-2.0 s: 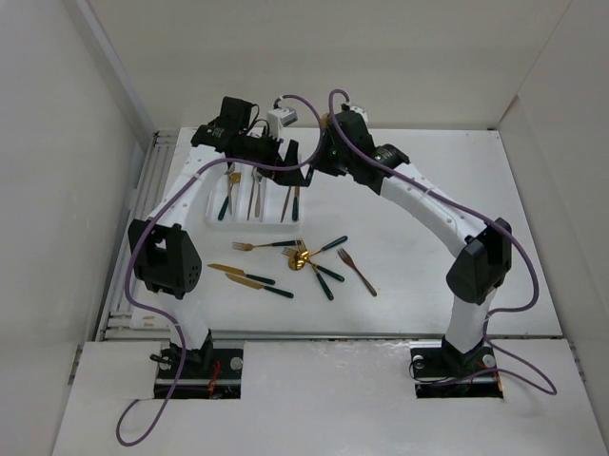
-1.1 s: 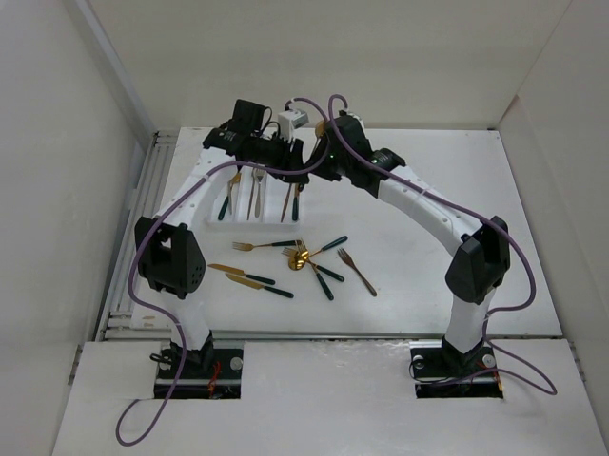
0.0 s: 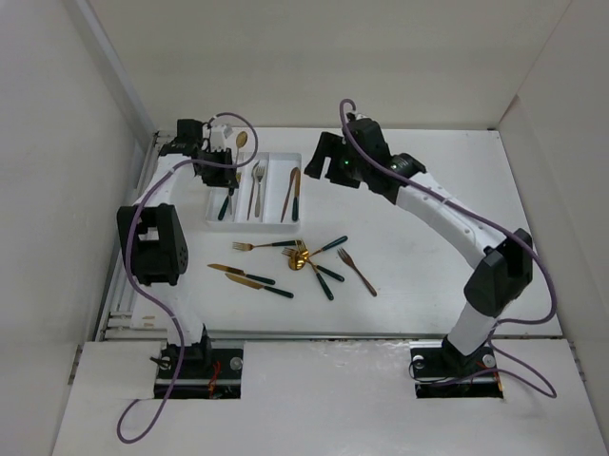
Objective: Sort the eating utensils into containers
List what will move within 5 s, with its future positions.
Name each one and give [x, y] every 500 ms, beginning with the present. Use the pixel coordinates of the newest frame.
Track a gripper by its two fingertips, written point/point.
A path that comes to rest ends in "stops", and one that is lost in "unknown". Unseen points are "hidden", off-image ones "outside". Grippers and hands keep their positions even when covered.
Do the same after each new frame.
gold spoon with green handle: [237, 163] [234, 179] [235, 188] stops
copper fork: [357, 272] [357, 272] [357, 272] [350, 255] [311, 178] [283, 165] [278, 168] [277, 168] [269, 178] [260, 187] [252, 196]
robot's left gripper: [235, 185]/[239, 185] [230, 197]/[234, 197] [224, 203]/[237, 202] [219, 198]/[236, 196] [213, 182]/[232, 181] [262, 177]/[278, 185] [279, 181]/[281, 182] [277, 180]/[279, 181] [259, 195]/[261, 196] [249, 195]/[264, 196] [240, 175]/[258, 176]
robot's right gripper: [307, 169]/[332, 176] [340, 217]/[365, 218] [352, 267]/[369, 265] [355, 265]/[355, 265] [314, 177]/[314, 177] [282, 159]/[282, 159] [278, 166]/[278, 166] [270, 163]/[284, 167] [282, 174]/[302, 179] [318, 220]/[325, 218] [316, 282]/[324, 275]

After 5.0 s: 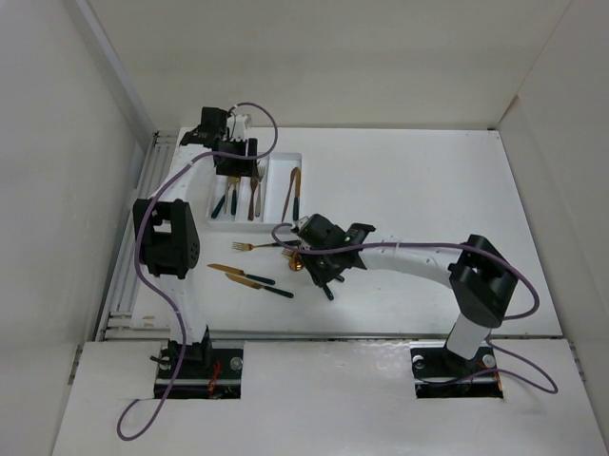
gold fork with green handle: [315, 270] [315, 267] [315, 264] [311, 230] [308, 193] [305, 159] [305, 158] [296, 161] [260, 176] [260, 190] [261, 190]
gold spoon with green handle: [316, 252] [314, 248] [312, 244] [321, 246] [332, 252] [341, 258] stops
robot's left gripper: [240, 175]/[258, 176] [238, 174]/[256, 175] [236, 175]/[257, 177] [237, 167]/[260, 171] [247, 165]/[267, 170] [292, 171]/[305, 181] [299, 179]/[308, 185] [291, 180]/[294, 181] [259, 196]/[263, 196] [254, 206]/[263, 204] [246, 198]/[261, 196]
robot's right gripper: [316, 282]/[324, 275] [314, 283]/[324, 277] [318, 269]/[319, 269] [307, 250]/[308, 249] [311, 206]/[312, 206] [303, 165]/[304, 166] [302, 164]/[304, 164] [291, 164]/[307, 171] [317, 174]/[341, 181] [337, 222]/[361, 223] [347, 228]/[359, 200]

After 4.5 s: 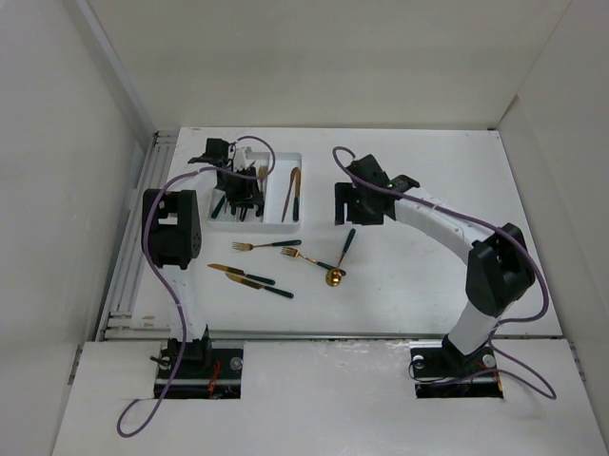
gold spoon with green handle: [341, 258] [340, 257] [339, 256] [336, 254] [334, 250] [332, 247] [332, 196] [329, 148] [317, 131] [310, 129] [285, 135]
robot's left gripper: [254, 206]/[263, 204] [246, 198]/[261, 196] [239, 187]/[255, 187] [238, 190]/[255, 190] [238, 190]/[255, 190] [238, 190]/[255, 190] [239, 191]/[255, 192] [253, 170]/[267, 178] [301, 160]/[308, 181] [304, 152]/[312, 167] [305, 162]/[307, 165]
robot's right gripper: [337, 222]/[361, 223] [347, 228]/[359, 200] [344, 251]/[337, 223] [341, 256]/[335, 241] [338, 252]/[337, 249] [341, 255]/[340, 252] [335, 251]/[334, 249] [331, 154]/[332, 152] [316, 133]/[318, 132] [302, 140]/[304, 139] [299, 144]/[302, 143]

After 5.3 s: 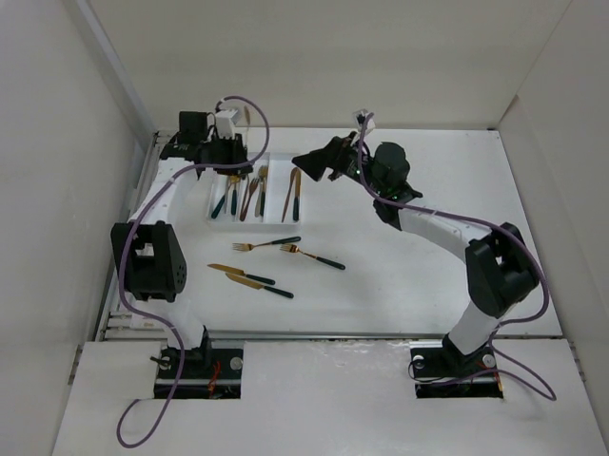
gold spoon with green handle: [245, 142] [229, 177] [231, 184] stops
gold fork with green handle: [313, 256] [313, 256] [313, 256] [313, 256] [312, 254] [310, 247] [299, 161] [292, 130] [293, 141] [270, 146] [261, 169]
robot's left gripper: [248, 168]/[253, 169] [227, 200]/[232, 200] [223, 202]/[234, 201] [216, 179]/[232, 180] [212, 170]/[230, 171] [215, 166]/[233, 167] [234, 150]/[252, 157] [283, 157]/[298, 171] [292, 164]/[296, 167] [273, 166]/[277, 167] [252, 193]/[257, 193]
robot's right gripper: [293, 157]/[309, 152] [302, 171]/[326, 162] [318, 218]/[341, 198] [314, 264]/[328, 243] [318, 258]/[318, 258] [318, 258]/[319, 256] [300, 151]/[302, 150] [288, 139]/[289, 139] [285, 153]/[286, 153] [285, 151]/[298, 152] [308, 175]/[331, 170]

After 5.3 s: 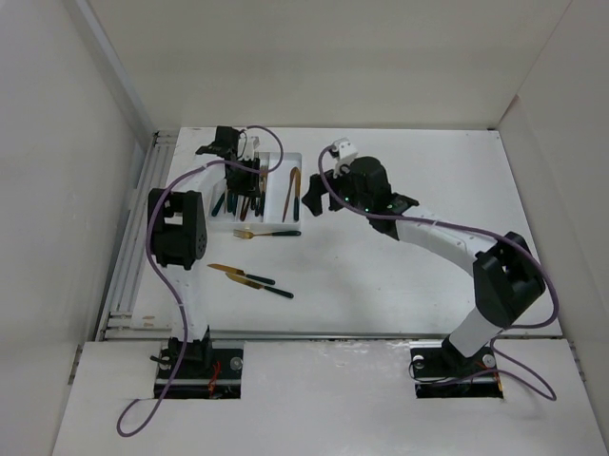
gold fork with green handle: [266, 234] [266, 234] [266, 234] [266, 234] [265, 235] [263, 240] [262, 244] [258, 245] [262, 247] [276, 223] [295, 156]
robot's left gripper: [249, 194]/[259, 195] [247, 186]/[259, 187] [245, 180]/[258, 181] [245, 180]/[258, 181] [246, 180]/[259, 181] [246, 180]/[259, 181] [245, 181]/[258, 182] [237, 174]/[250, 174] [229, 165]/[243, 166] [220, 137]/[245, 140] [260, 143]/[276, 153]
robot's right gripper: [303, 199]/[327, 187] [295, 242]/[311, 224] [286, 252]/[300, 236] [287, 253]/[301, 237] [286, 249]/[301, 233] [287, 254]/[294, 245] [283, 266]/[290, 248] [265, 259]/[270, 247] [267, 250]/[268, 249] [271, 243]/[271, 242] [298, 167]/[299, 167]

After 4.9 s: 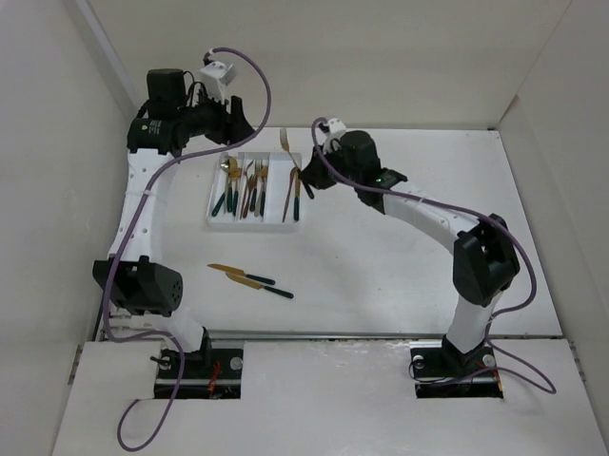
gold fork with green handle: [297, 163] [291, 140] [296, 143] [275, 146] [247, 173] [249, 186] stops
gold knife with green handle: [260, 286] [260, 286] [260, 286] [260, 286] [260, 286] [260, 286] [259, 290] [259, 295] [255, 296] [254, 296] [223, 251]
robot's left gripper: [241, 124]/[257, 133] [286, 167]/[302, 179] [296, 172]/[302, 176] [274, 175]/[278, 175] [250, 199]/[254, 199] [244, 201]/[257, 201] [191, 161]/[208, 160] [149, 189]/[173, 184] [143, 192]/[168, 187] [139, 193]/[164, 187] [120, 187]/[145, 179]
robot's right gripper: [298, 176]/[299, 176] [293, 157]/[294, 157] [294, 157]/[295, 157] [274, 162]/[288, 165] [283, 170]/[306, 170] [289, 186]/[317, 177] [276, 250]/[289, 232] [272, 307]/[282, 290] [267, 304]/[273, 294] [265, 299]/[265, 299] [260, 197]/[261, 197]

